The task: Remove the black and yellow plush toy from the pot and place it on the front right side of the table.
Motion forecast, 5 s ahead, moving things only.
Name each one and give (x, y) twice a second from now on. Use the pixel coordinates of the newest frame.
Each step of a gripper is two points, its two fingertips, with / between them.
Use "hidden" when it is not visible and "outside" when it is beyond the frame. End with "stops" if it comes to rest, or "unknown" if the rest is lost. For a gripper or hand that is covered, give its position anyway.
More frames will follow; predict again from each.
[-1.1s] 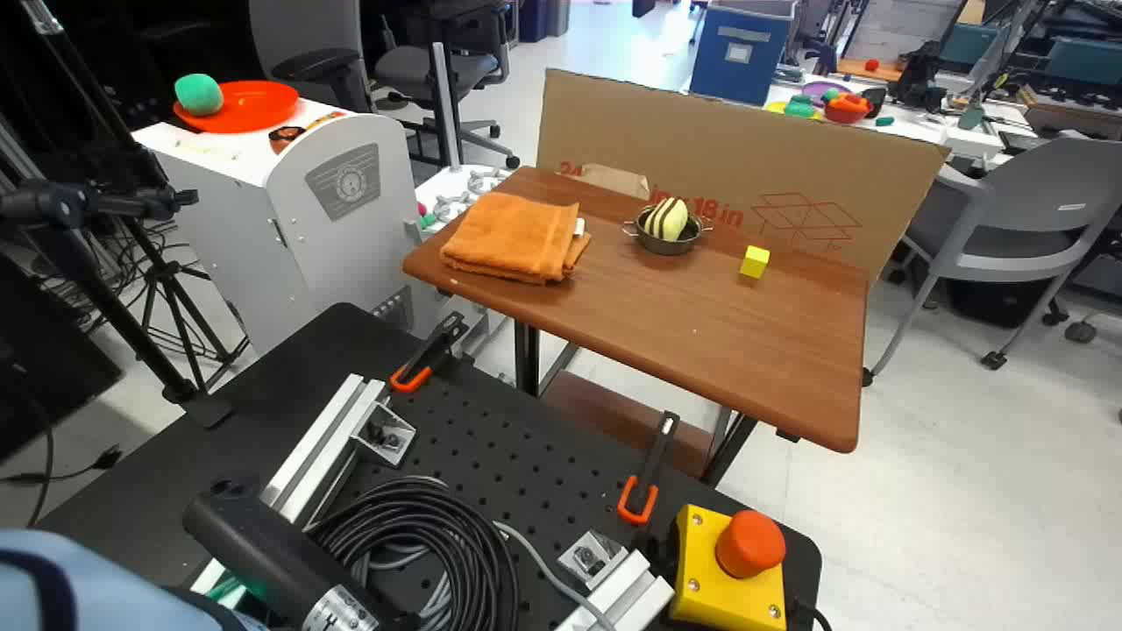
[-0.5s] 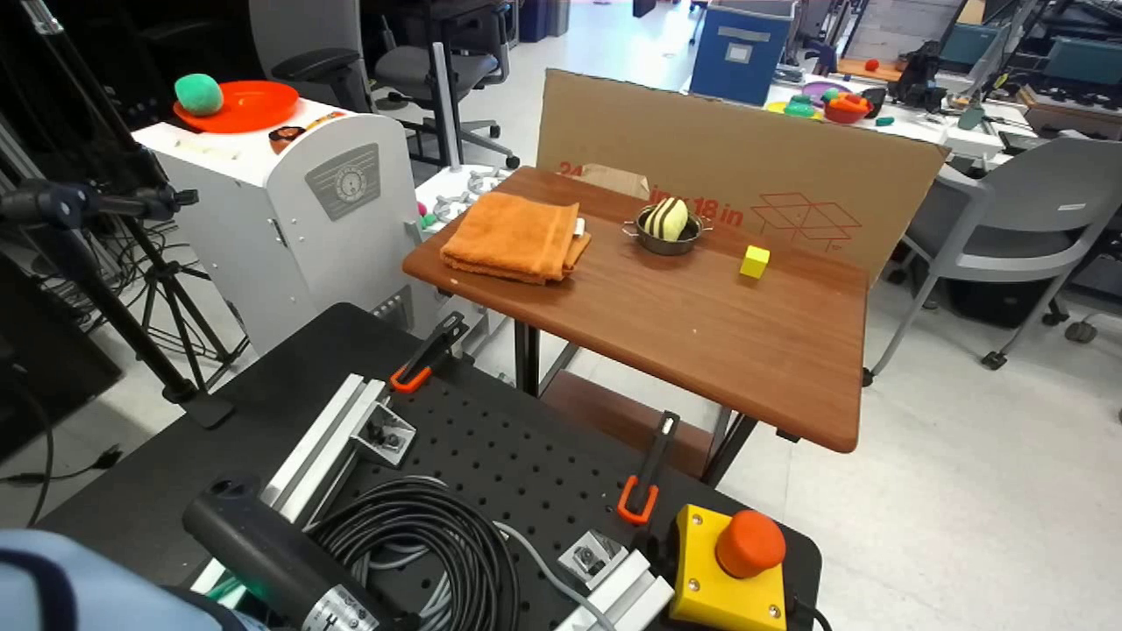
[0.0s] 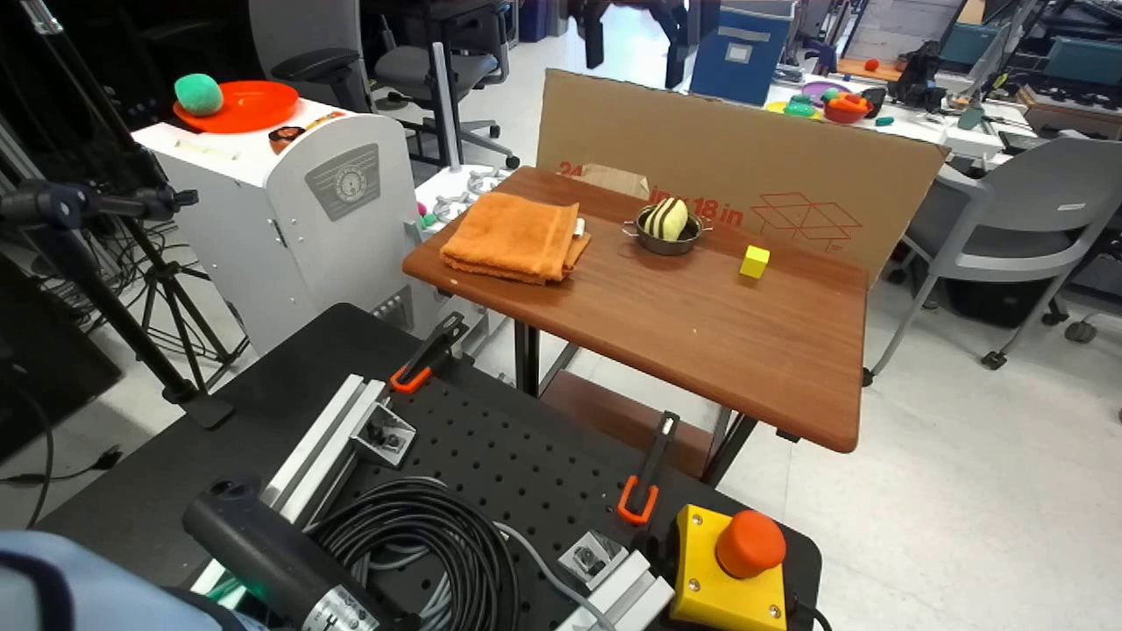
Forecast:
black and yellow striped plush toy: (664, 221) (664, 221) (664, 221) (664, 221) (665, 221) (669, 222) (706, 232) (743, 242) (774, 275) (787, 328) (792, 333)
gripper: (672, 84)/(599, 67) (692, 166)/(630, 150) (698, 190)/(642, 175) (696, 213)/(642, 198) (686, 229)/(644, 217) (672, 227)/(660, 224) (676, 182)/(668, 181) (718, 192)/(709, 190) (785, 285)/(775, 282) (793, 345)/(780, 340) (830, 315)/(770, 295)

